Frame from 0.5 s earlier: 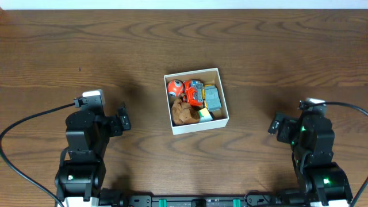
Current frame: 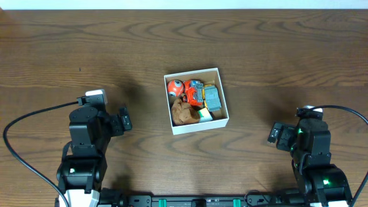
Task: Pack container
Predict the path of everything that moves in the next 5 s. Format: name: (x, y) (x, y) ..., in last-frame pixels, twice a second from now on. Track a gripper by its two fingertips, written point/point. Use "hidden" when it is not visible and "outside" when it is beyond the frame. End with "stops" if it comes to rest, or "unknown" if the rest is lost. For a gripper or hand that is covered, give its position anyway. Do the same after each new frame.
robot's left gripper: (93, 109)/(124, 106) (93, 110)/(124, 106) (95, 111)/(125, 107) (97, 112)/(126, 109) (97, 113)/(126, 109) (97, 113)/(126, 109) (93, 130)/(124, 126) (95, 117)/(126, 116) (99, 116)/(130, 117) stops
robot's right gripper: (276, 121)/(307, 128) (279, 124)/(311, 131) (281, 118)/(314, 122) (270, 115)/(302, 115) (267, 116)/(299, 114) stops

